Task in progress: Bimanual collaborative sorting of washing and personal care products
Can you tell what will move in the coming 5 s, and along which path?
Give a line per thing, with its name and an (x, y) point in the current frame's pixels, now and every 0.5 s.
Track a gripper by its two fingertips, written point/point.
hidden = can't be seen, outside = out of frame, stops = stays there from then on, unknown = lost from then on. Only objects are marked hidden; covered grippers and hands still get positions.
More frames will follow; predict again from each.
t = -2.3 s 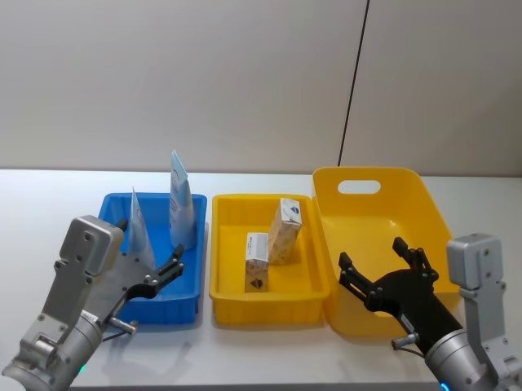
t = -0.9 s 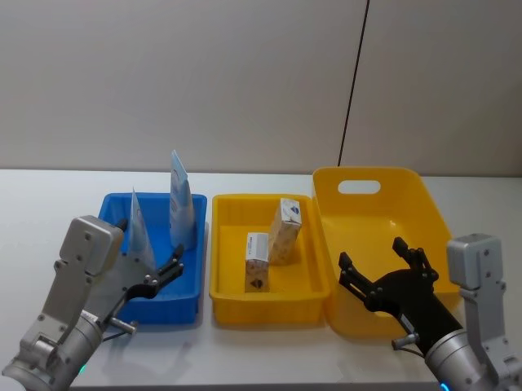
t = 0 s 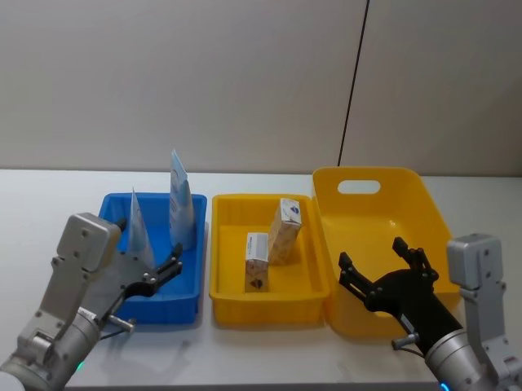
light blue and white tube: (142, 248) (142, 248) (142, 248) (142, 248) (142, 248) (142, 247) (140, 243) (137, 237) (136, 217) (152, 186) (186, 167)
robot's left gripper: (125, 221)/(177, 247) (102, 233)/(155, 253) (85, 240)/(136, 256) (93, 235)/(141, 249) (105, 231)/(151, 245) (115, 224)/(159, 236) (122, 222)/(158, 230) (132, 224)/(148, 228) (134, 208)/(147, 212) (147, 167)/(160, 171) (190, 153)/(202, 159)

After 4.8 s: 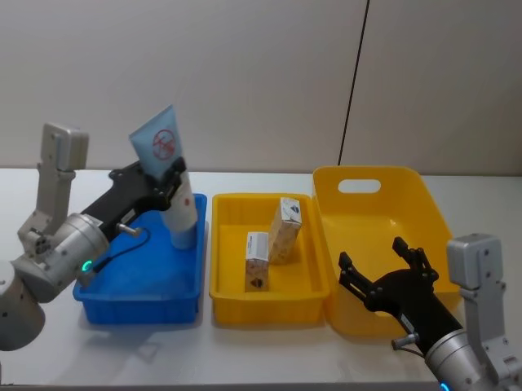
light blue and white tube: (167, 168) (210, 170) (239, 177) (248, 180) (250, 180) (250, 181) (250, 181) (250, 181) (251, 182) (252, 182) (286, 168)
robot's left gripper: (170, 156)/(183, 161) (219, 158)/(230, 164) (247, 166)/(257, 173) (255, 169)/(265, 175) (257, 169)/(267, 176) (258, 170)/(268, 176) (258, 170)/(268, 176) (258, 170)/(268, 176) (257, 169)/(269, 176) (251, 164)/(278, 181) (247, 162)/(281, 184)
robot's right gripper: (342, 255)/(395, 239) (342, 255)/(395, 239) (335, 253)/(387, 236) (298, 238)/(348, 215) (269, 228)/(318, 198) (241, 228)/(287, 195) (230, 235)/(275, 202) (234, 232)/(268, 207) (236, 230)/(265, 210) (237, 230)/(265, 210) (267, 209)/(297, 193)

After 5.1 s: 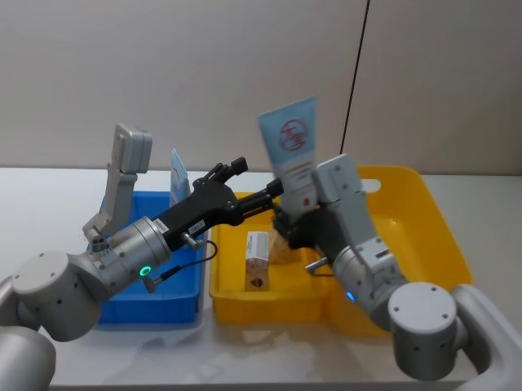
light blue and white tube: (294, 165) (331, 168) (368, 172) (405, 175) (400, 183) (382, 217) (358, 264) stops
robot's right gripper: (276, 204)/(307, 189) (341, 174)/(374, 165) (378, 184)/(413, 180) (376, 211)/(410, 207) (371, 218)/(404, 215) (367, 220)/(405, 216) (360, 222)/(412, 216) (359, 214)/(411, 209) (356, 185)/(409, 180) (353, 156)/(408, 150) (341, 175)/(395, 164)

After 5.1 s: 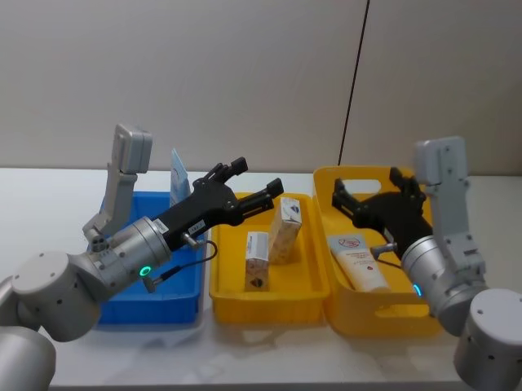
small floral patterned carton: (257, 262) (257, 262) (257, 262) (257, 262) (257, 262) (257, 262) (257, 262) (257, 262) (255, 262) (249, 261) (239, 263)
robot's right gripper: (337, 182)/(391, 169) (306, 234)/(355, 211) (270, 289)/(314, 258) (259, 297)/(302, 267) (253, 288)/(299, 263) (255, 280)/(301, 259) (252, 278)/(298, 258) (247, 270)/(293, 251) (248, 266)/(293, 248) (247, 263)/(291, 245) (245, 264)/(290, 244)

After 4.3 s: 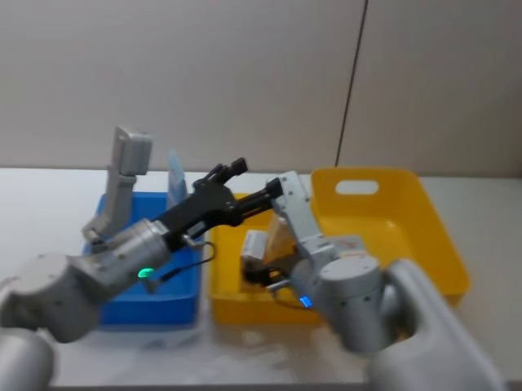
light blue and white tube: (356, 265) (357, 264) (360, 264) (366, 264) stops
small floral patterned carton: (253, 261) (243, 262) (237, 263) stops
yellow basket with handle slots: (387, 253) (389, 252) (392, 251) (397, 250) stops
robot's left gripper: (250, 164)/(284, 186) (248, 163)/(282, 185) (248, 162)/(283, 184) (247, 162)/(281, 184) (247, 162)/(281, 184) (247, 162)/(281, 184) (247, 162)/(281, 184) (247, 162)/(281, 184) (233, 159)/(269, 179) (195, 154)/(236, 172) (160, 155)/(205, 169)
robot's right gripper: (248, 263)/(293, 244) (245, 264)/(290, 245) (251, 264)/(296, 245) (278, 262)/(323, 247) (278, 264)/(324, 249) (264, 269)/(308, 253) (256, 271)/(300, 255) (250, 270)/(294, 253) (248, 269)/(292, 252) stops

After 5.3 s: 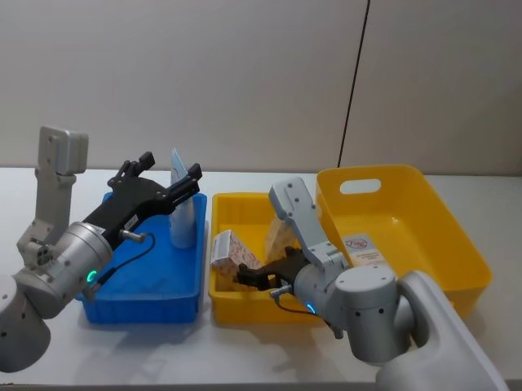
small floral patterned carton: (237, 263) (237, 263) (237, 263) (237, 263) (236, 263) (234, 263) (232, 263) (230, 261) (229, 257) (239, 232) (251, 204)
robot's right gripper: (241, 266)/(285, 247) (231, 267)/(275, 246) (212, 270)/(255, 247) (201, 266)/(245, 245) (198, 265)/(241, 245) (193, 265)/(237, 245) (198, 263)/(229, 247) (204, 260)/(223, 250) (207, 252)/(225, 245) (220, 226)/(238, 220) (238, 184)/(257, 180)

